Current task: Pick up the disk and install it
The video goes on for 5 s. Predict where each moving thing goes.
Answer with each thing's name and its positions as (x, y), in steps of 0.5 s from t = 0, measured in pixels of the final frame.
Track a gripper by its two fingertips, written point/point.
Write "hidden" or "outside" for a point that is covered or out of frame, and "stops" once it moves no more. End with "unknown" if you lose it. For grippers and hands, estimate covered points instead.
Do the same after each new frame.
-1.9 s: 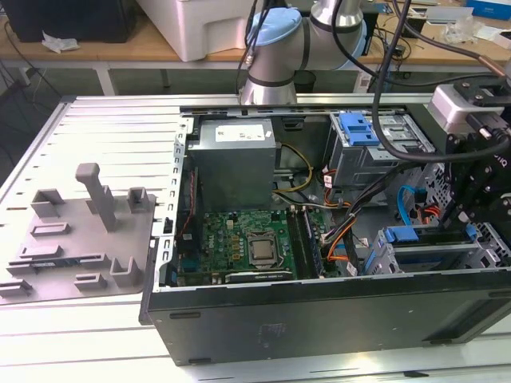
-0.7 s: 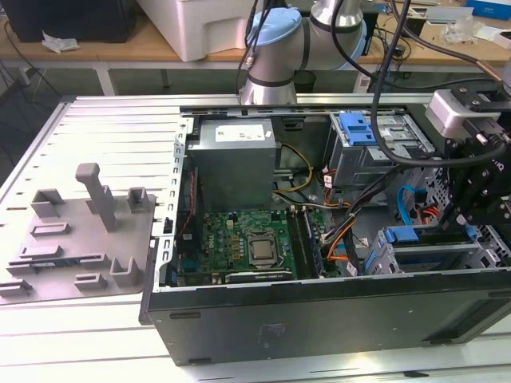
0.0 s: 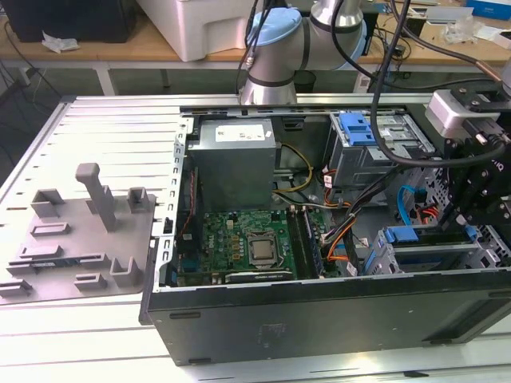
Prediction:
gripper: (448, 223)/(450, 227) (448, 223)/(450, 228) (448, 223)/(450, 228) (447, 223)/(450, 228) (446, 213)/(456, 229) (446, 206)/(456, 223) (445, 198)/(455, 214) (443, 191)/(453, 207) stops

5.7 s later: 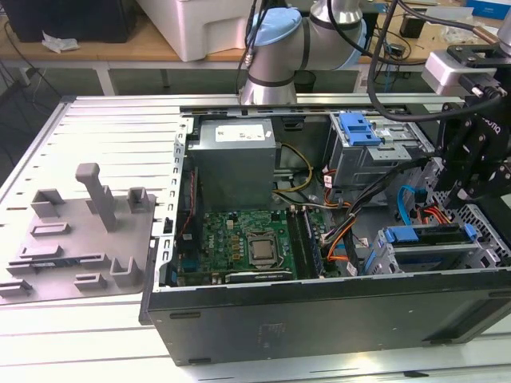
gripper: (442, 190)/(452, 205) (441, 188)/(451, 203) (437, 184)/(446, 199) (425, 184)/(434, 199) (419, 185)/(429, 199) (418, 186)/(428, 200) (416, 184)/(427, 197) (417, 187)/(429, 200) (416, 187)/(427, 199) stops

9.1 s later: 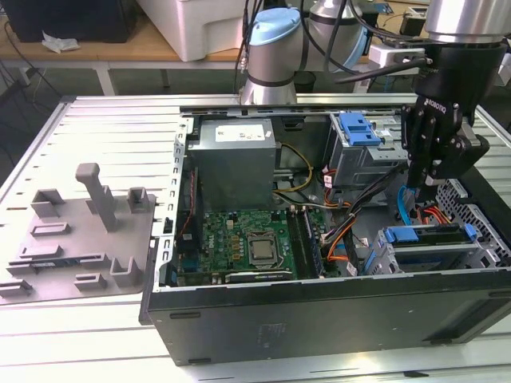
gripper: (415, 187)/(425, 198) (415, 187)/(425, 198) (416, 189)/(423, 197) (417, 191)/(424, 199) (418, 193)/(425, 201) (419, 195)/(426, 203) (422, 199)/(424, 202) (423, 201)/(425, 204) (423, 201)/(426, 204) (425, 201)/(428, 203) (432, 200)/(435, 203)

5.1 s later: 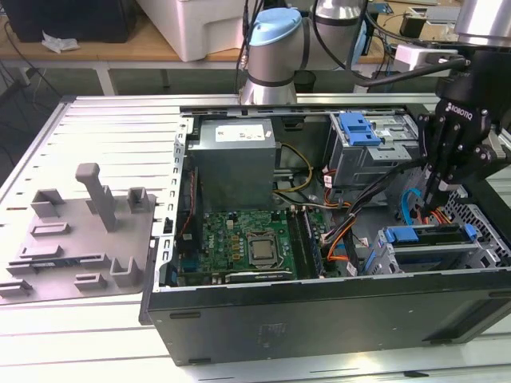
gripper: (432, 200)/(435, 203) (433, 202)/(436, 204) (433, 205)/(436, 207) (433, 205)/(436, 208) (432, 206)/(435, 209) (435, 208)/(438, 210) (436, 209)/(439, 212) (437, 210)/(440, 213) (437, 212)/(440, 215) stops

